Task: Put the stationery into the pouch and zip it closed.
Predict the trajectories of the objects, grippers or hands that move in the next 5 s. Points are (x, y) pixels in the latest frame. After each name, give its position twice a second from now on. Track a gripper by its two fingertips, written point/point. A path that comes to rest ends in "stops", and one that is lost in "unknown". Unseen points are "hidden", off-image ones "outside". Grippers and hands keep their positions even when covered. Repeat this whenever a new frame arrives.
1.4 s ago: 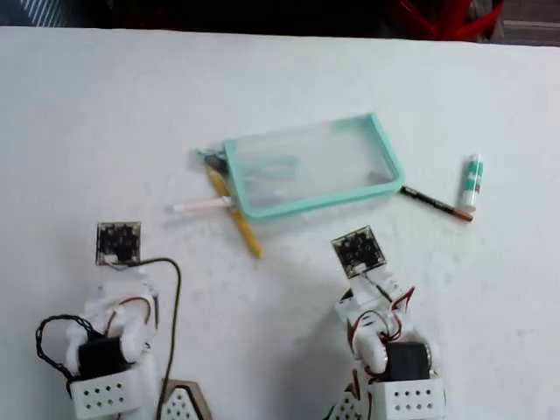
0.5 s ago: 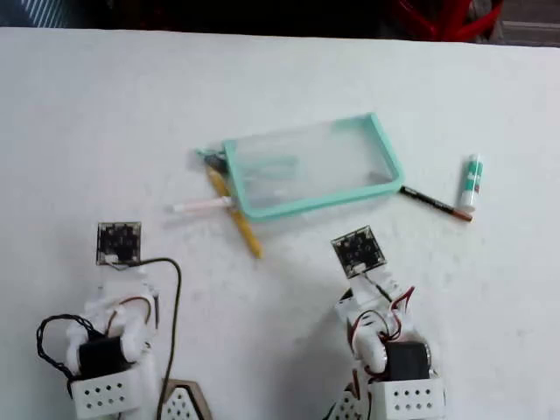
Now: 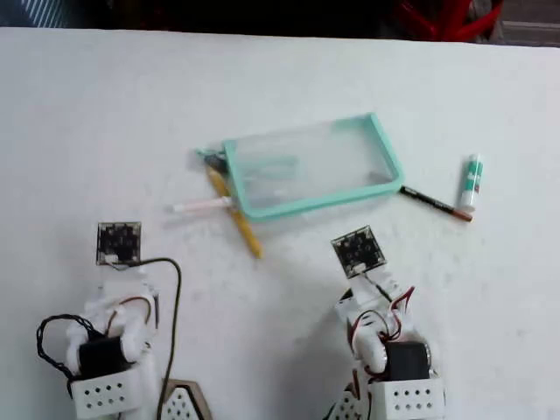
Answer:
translucent teal zipper pouch: (312, 166) (312, 166) (312, 166) (312, 166) (312, 166) (312, 166) (312, 166) (312, 166) (313, 166) (317, 164) (326, 153)
left gripper: (125, 278)/(131, 278) (130, 243)/(136, 243) (135, 208)/(140, 208) (147, 181)/(156, 182) (172, 167)/(188, 170) (196, 152)/(221, 157) (201, 154)/(227, 160) (185, 151)/(213, 155) (190, 155)/(218, 162) (204, 159)/(221, 163) (228, 141)/(239, 144)
right gripper: (345, 295)/(352, 291) (331, 298)/(337, 294) (316, 302)/(323, 297) (309, 303)/(315, 299) (312, 302)/(318, 297) stops

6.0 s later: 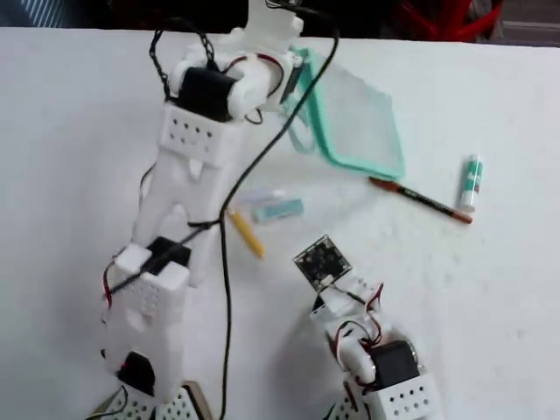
translucent teal zipper pouch: (350, 118) (308, 136) (348, 115) (323, 176) (343, 190) (313, 197) (321, 194) (322, 197) (320, 197) (309, 193) (302, 189)
left gripper: (284, 77)/(293, 82) (315, 74)/(323, 81) (318, 49)/(326, 55) (338, 84)/(346, 90) (325, 118)/(333, 125) (320, 132)/(328, 139) (318, 135)/(326, 142) (316, 153)/(324, 160) (314, 158)/(322, 165) (300, 151)/(308, 157) (285, 146)/(292, 152)
right gripper: (316, 300)/(322, 296) (327, 295)/(333, 291) (328, 294)/(334, 290) (336, 292)/(342, 288) (337, 292)/(343, 288) (336, 291)/(342, 287) (336, 291)/(342, 287) (336, 291)/(342, 287) (351, 273)/(358, 270) (421, 239)/(429, 239) (396, 212)/(425, 196)

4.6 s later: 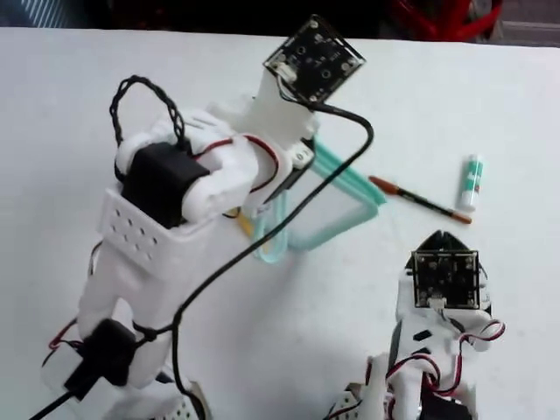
translucent teal zipper pouch: (306, 192) (301, 189) (296, 185) (294, 183) (292, 184) (289, 185) (302, 194) (308, 190) (312, 184) stops
left gripper: (297, 149)/(304, 155) (282, 146)/(289, 152) (266, 142)/(274, 149) (263, 142)/(271, 148) (262, 162)/(270, 168) (260, 182)/(268, 188) (282, 208)/(290, 214) (282, 194)/(289, 200) (292, 178)/(300, 184) (293, 160)/(302, 165) (303, 170)/(311, 175)
right gripper: (437, 231)/(445, 232) (386, 208)/(420, 187) (334, 184)/(395, 141) (333, 159)/(400, 107) (378, 139)/(412, 116) (374, 133)/(383, 132) (386, 122)/(394, 120) (383, 139)/(391, 137) (343, 187)/(353, 184) (324, 207)/(339, 199) (301, 220)/(346, 185)

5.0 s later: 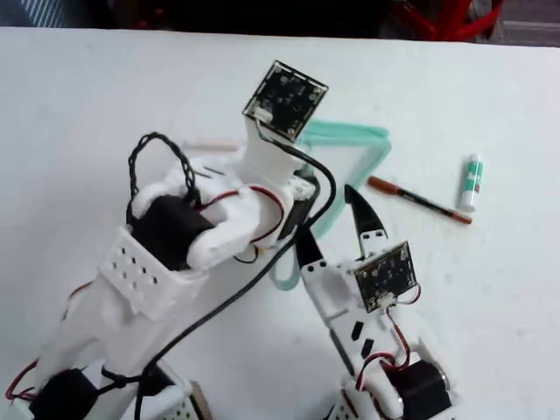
translucent teal zipper pouch: (308, 184) (310, 186) (310, 186) (313, 190) (315, 191) (315, 191) (314, 191) (315, 191) (321, 194) stops
left gripper: (303, 170)/(311, 175) (306, 172)/(314, 178) (306, 173)/(314, 178) (319, 195)/(326, 201) (320, 196)/(327, 202) (320, 194)/(328, 200) (320, 193)/(328, 199) stops
right gripper: (301, 220)/(346, 185) (310, 220)/(358, 186) (300, 220)/(343, 180) (299, 215)/(338, 174) (306, 214)/(334, 181) (310, 212)/(333, 187) (312, 210)/(332, 192) (314, 208)/(332, 196) stops

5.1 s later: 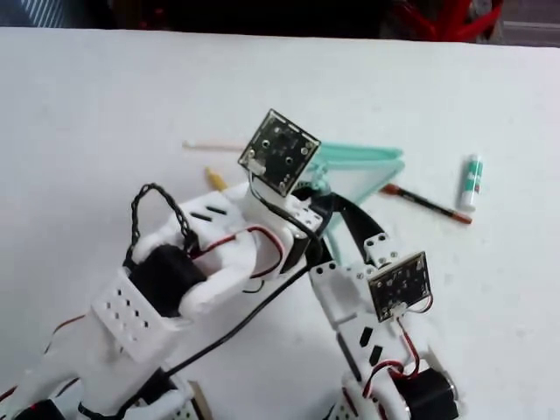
translucent teal zipper pouch: (322, 194) (322, 194) (322, 194) (322, 194) (324, 195) (319, 175) (324, 178) (338, 190) (337, 185) (335, 178) (335, 177)
left gripper: (322, 191)/(331, 197) (304, 196)/(318, 211) (284, 203)/(302, 227) (261, 197)/(280, 232) (276, 184)/(297, 218) (289, 180)/(295, 187) (292, 183)/(298, 190) (302, 192)/(308, 199) (296, 190)/(301, 196) (290, 186)/(295, 192) (290, 187)/(295, 193)
right gripper: (315, 206)/(332, 195) (315, 205)/(332, 196) (315, 204)/(332, 196) (315, 204)/(332, 197) (315, 206)/(332, 199) (333, 199)/(347, 193) (378, 190)/(392, 186) (401, 196)/(415, 193) (379, 206)/(418, 199) (346, 218)/(403, 197) (327, 230)/(389, 199)

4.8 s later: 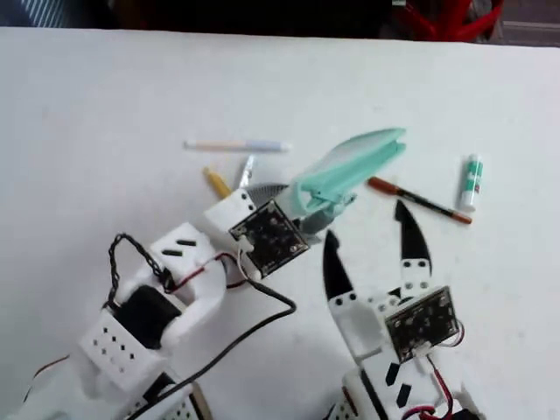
translucent teal zipper pouch: (335, 176) (334, 178) (337, 178) (337, 178) (342, 184) (344, 185) (344, 185) (344, 186) (342, 184) (341, 192) (343, 201)
left gripper: (290, 186)/(295, 192) (290, 188)/(295, 194) (291, 189)/(297, 195) (291, 189)/(297, 195) (296, 194)/(301, 200) (297, 195)/(302, 201) (297, 195)/(302, 201) (298, 196)/(302, 202) (296, 194)/(301, 200) (295, 195)/(311, 216) (296, 197)/(323, 233)
right gripper: (330, 229)/(398, 199) (323, 231)/(376, 199) (319, 220)/(371, 191) (321, 217)/(346, 207) (319, 221)/(353, 211) (332, 219)/(371, 195) (333, 221)/(364, 210) (334, 224)/(364, 211) (334, 225)/(361, 210) (331, 226)/(356, 215) (329, 226)/(354, 219)

